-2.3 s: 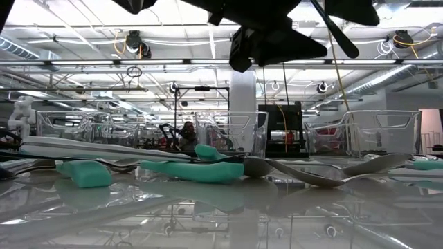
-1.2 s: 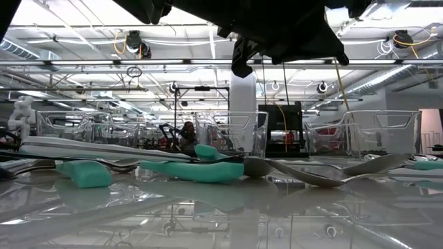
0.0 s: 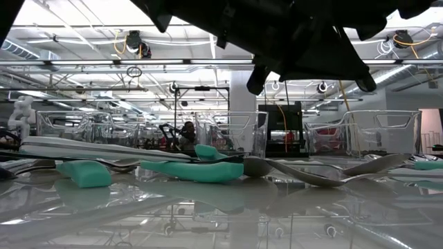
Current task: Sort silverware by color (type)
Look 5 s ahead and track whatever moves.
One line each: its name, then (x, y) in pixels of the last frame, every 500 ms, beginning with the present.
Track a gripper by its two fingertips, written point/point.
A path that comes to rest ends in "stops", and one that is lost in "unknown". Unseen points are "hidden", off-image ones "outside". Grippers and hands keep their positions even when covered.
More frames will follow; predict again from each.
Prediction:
small metal spoon: (347, 47) (346, 48) (344, 47) (335, 41) (329, 42) (336, 69) (343, 102) (351, 126) (362, 146) (367, 154) (367, 154)
robot's left gripper: (360, 71)/(360, 71) (358, 72)/(360, 71) (358, 71)/(361, 69) (292, 67)/(310, 55) (272, 65)/(287, 59) (282, 45)/(297, 35) (286, 28)/(302, 12) (286, 23)/(303, 5) (286, 23)/(303, 6) (281, 29)/(297, 13) (239, 68)/(253, 61)
robot's right gripper: (321, 10)/(315, 21) (318, 14)/(318, 15) (320, 9)/(320, 10) (311, 13)/(311, 13) (327, 46)/(327, 46) (329, 74)/(329, 74) (339, 109)/(339, 109) (351, 131)/(351, 131) (352, 137)/(354, 136) (346, 119)/(349, 119) (335, 85)/(336, 88)

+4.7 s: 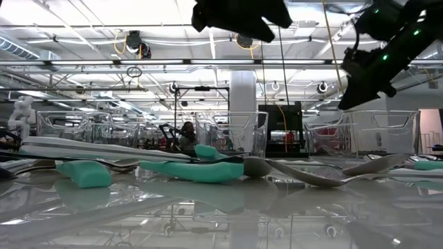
small metal spoon: (97, 167) (97, 167) (97, 167) (97, 167) (97, 167) (97, 167) (97, 167) (101, 167) (125, 116) hidden hidden
robot's left gripper: (272, 40)/(287, 27) (209, 84)/(222, 81) (157, 92)/(166, 86) (112, 101)/(133, 94) (82, 131)/(105, 131) (85, 159)/(107, 163) (98, 159)/(111, 162) (102, 172)/(112, 176) (107, 157)/(108, 158) outside outside
robot's right gripper: (339, 107)/(342, 108) (329, 59)/(329, 63) (334, 56)/(329, 60) (331, 58)/(325, 62) (329, 59)/(323, 63) (329, 59)/(323, 63) (329, 59)/(323, 62) (331, 60)/(325, 64) (331, 60)/(325, 64) (324, 47)/(319, 51) (291, 13)/(289, 20)

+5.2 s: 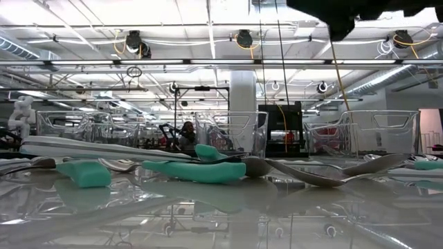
small metal spoon: hidden hidden hidden hidden hidden (326, 4) (317, 8) (320, 8) (323, 7) stops
robot's left gripper: outside outside outside outside outside outside outside outside outside (272, 24)/(274, 23) (281, 84)/(282, 85)
robot's right gripper: outside/(286, 3) outside outside outside outside (302, 10)/(302, 10) (312, 31)/(312, 31) (313, 23)/(313, 23) (317, 23)/(317, 23) stops

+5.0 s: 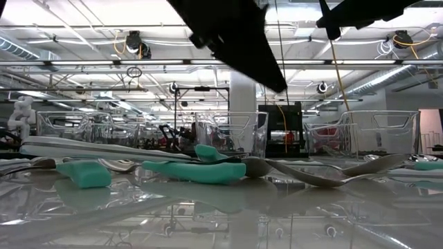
small metal spoon: (325, 7) (302, 8) (297, 28) (315, 66) (327, 96) (336, 113) (345, 119) (353, 126) (354, 152) stops
robot's left gripper: (281, 84)/(282, 85) (204, 38)/(205, 36) (203, 46)/(204, 44) (203, 46)/(203, 43) (204, 44)/(204, 41) (204, 44)/(204, 41) (204, 44)/(204, 41) (204, 44)/(204, 41) (204, 44)/(204, 41) (204, 44)/(204, 41) (205, 47)/(206, 44)
robot's right gripper: (318, 24)/(318, 24) (300, 28)/(300, 28) (307, 50)/(307, 50) (330, 79)/(330, 79) (346, 108)/(346, 108) (357, 122)/(357, 122) (364, 130)/(364, 129) (367, 133)/(367, 132) (366, 134)/(369, 130) (361, 118)/(366, 114) (329, 79)/(333, 80)

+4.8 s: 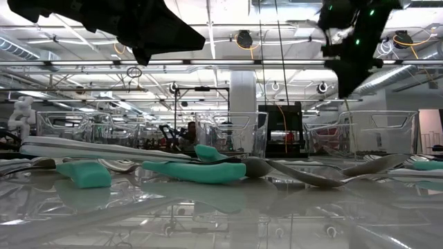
large metal spoon: (25, 169) (25, 169) (25, 169) (25, 169) (25, 169) (25, 169) (25, 169) (25, 169) (25, 169) (27, 164) (49, 128)
teal-handled utensil: (80, 171) (80, 171) (80, 171) (80, 171) (80, 171) (80, 171) (80, 171) (80, 171) (80, 171) (84, 171) (94, 159)
robot's left gripper: (204, 45)/(205, 42) (203, 56)/(204, 53) (195, 73)/(196, 71) (167, 87)/(169, 86) (122, 95)/(124, 93) (56, 107)/(58, 105) (37, 148)/(39, 147) (31, 154)/(36, 153) (32, 169)/(40, 170) (31, 181)/(34, 182) (51, 155)/(52, 155)
robot's right gripper: (340, 96)/(344, 95) (310, 56)/(313, 60) (310, 41)/(308, 46) (306, 80)/(297, 81) (307, 95)/(297, 94) (302, 87)/(293, 88) (292, 70)/(285, 74) (292, 69)/(285, 74) (290, 65)/(283, 71) stops

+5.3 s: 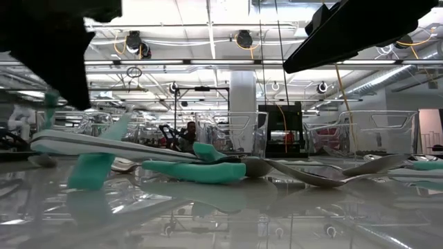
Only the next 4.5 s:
large metal spoon: (62, 106) (101, 77) (129, 74) (171, 62) (213, 50) (216, 48) (219, 45) (220, 45) (230, 40) (258, 41)
teal-handled utensil: (100, 152) (31, 138) (55, 167) stops
utensil with gray-striped white handle: (134, 151) (138, 147) (143, 153) stops
robot's left gripper: (85, 108)/(86, 108) (120, 84)/(120, 84) (146, 79)/(146, 79) (187, 67)/(187, 67) (214, 54)/(214, 54) (222, 47)/(222, 47) (222, 47)/(222, 47) (223, 47)/(222, 47) (224, 33)/(229, 34) (200, 2)/(204, 1)
robot's right gripper: (292, 64)/(284, 70) (292, 64)/(284, 70) (274, 46)/(269, 47) (277, 38)/(272, 29) (283, 29)/(280, 26) (293, 40)/(284, 34) (290, 38)/(286, 35) (287, 39)/(284, 37) (288, 40)/(286, 38) (308, 27)/(306, 26)

